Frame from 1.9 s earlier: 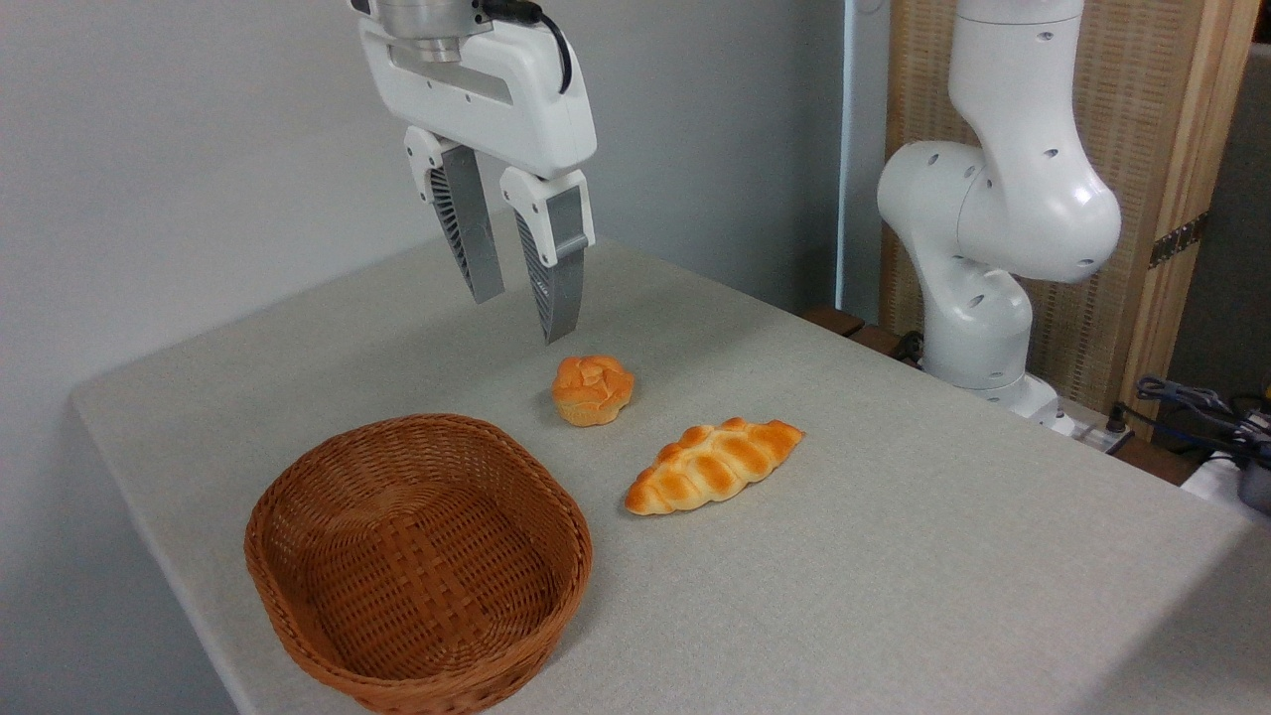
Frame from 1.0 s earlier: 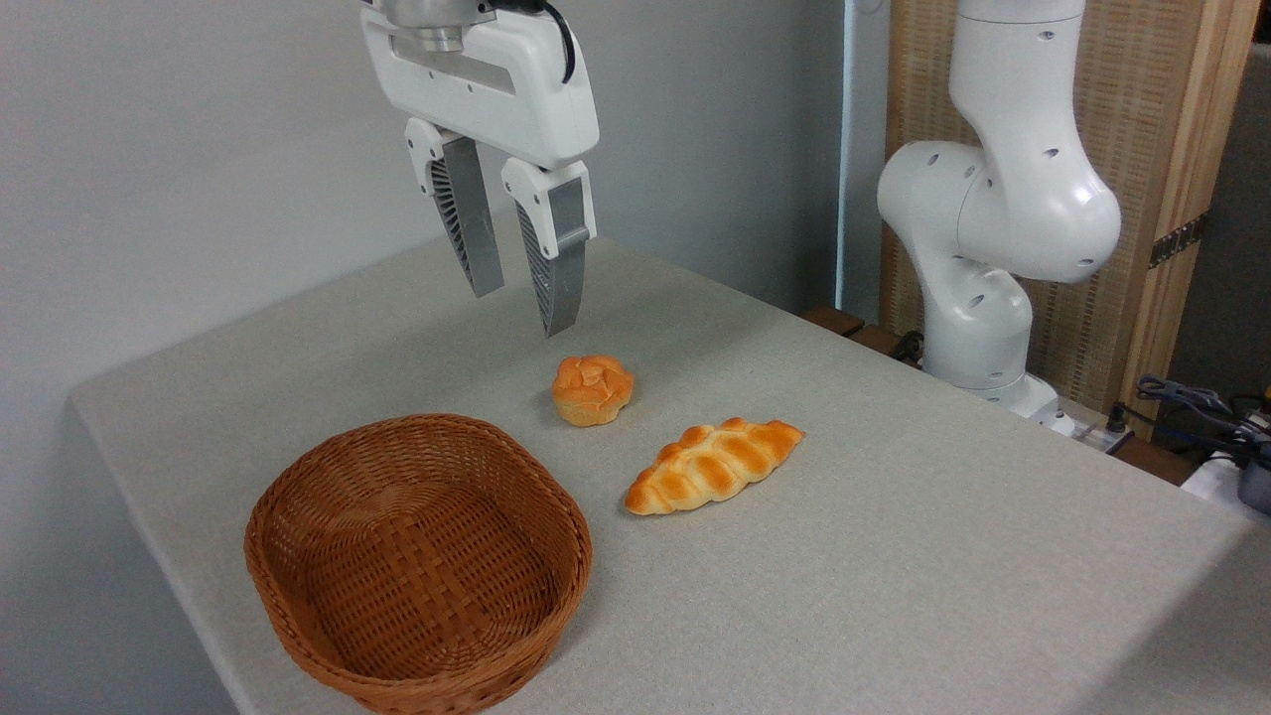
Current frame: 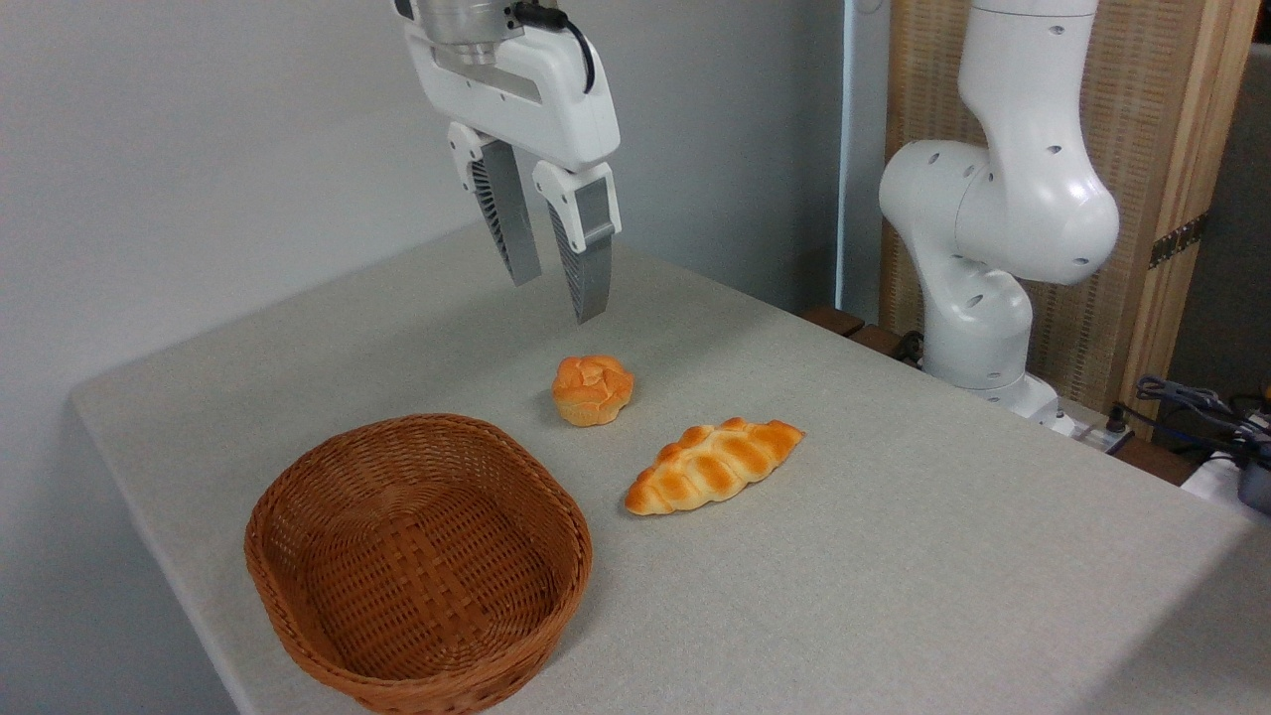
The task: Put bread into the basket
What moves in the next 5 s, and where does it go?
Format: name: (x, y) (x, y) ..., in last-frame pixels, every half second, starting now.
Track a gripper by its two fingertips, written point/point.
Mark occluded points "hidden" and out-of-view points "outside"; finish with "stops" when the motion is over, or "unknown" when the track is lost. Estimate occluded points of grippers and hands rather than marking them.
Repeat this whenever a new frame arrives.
white gripper with grey fingers: (528, 278)/(590, 318) (542, 284)/(588, 330) (570, 316)/(604, 360) (578, 342)/(605, 386) (578, 344)/(603, 388) (578, 347)/(600, 389) (571, 353)/(592, 396) (576, 359)/(595, 401) (584, 366)/(598, 408) (585, 371)/(597, 408) (588, 384)/(593, 403)

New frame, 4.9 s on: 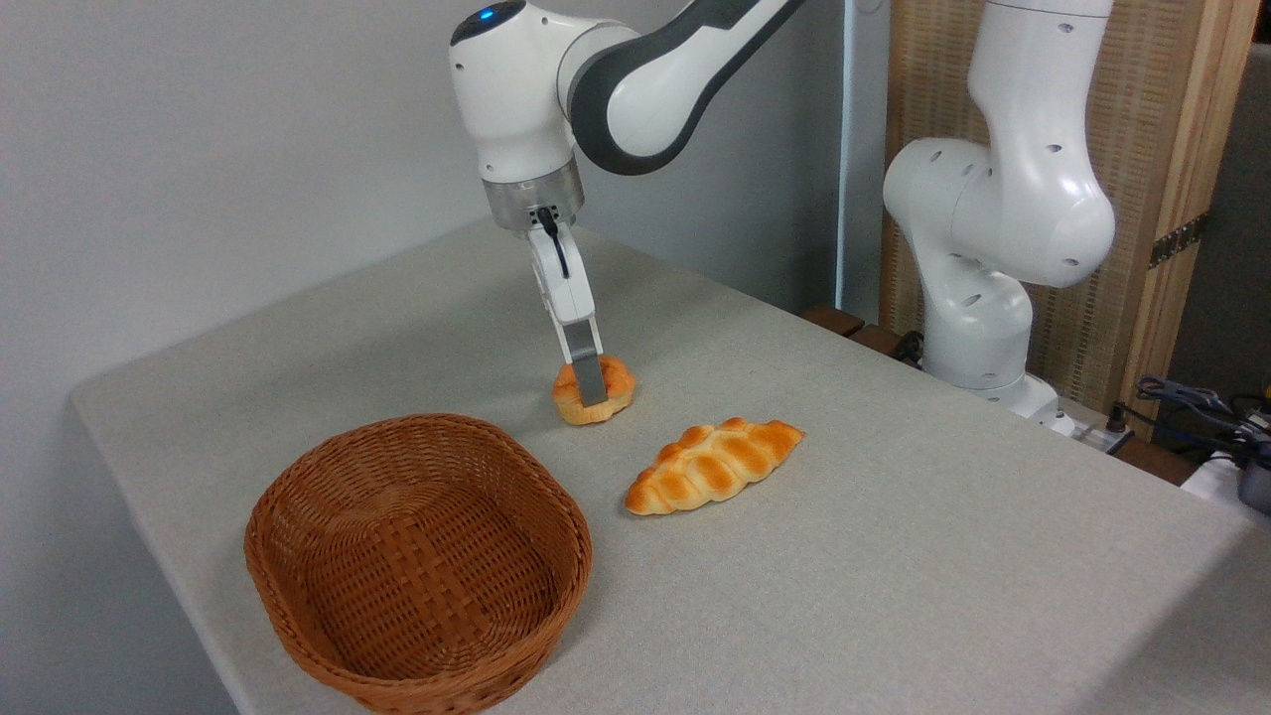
round bread roll: (594, 389) (594, 389) (583, 374) (560, 355) (480, 352) (415, 423) (387, 491) (389, 508) (404, 563) (407, 574) (407, 574)
white gripper with grey fingers: (588, 383)/(594, 403) (588, 385)/(592, 401) (577, 369)/(582, 384) (554, 349)/(560, 362) (474, 345)/(482, 359) (411, 417)/(416, 432) (385, 485)/(387, 503) (383, 477)/(383, 506) (372, 442)/(382, 492) (446, 362)/(491, 411) (487, 336)/(545, 383)

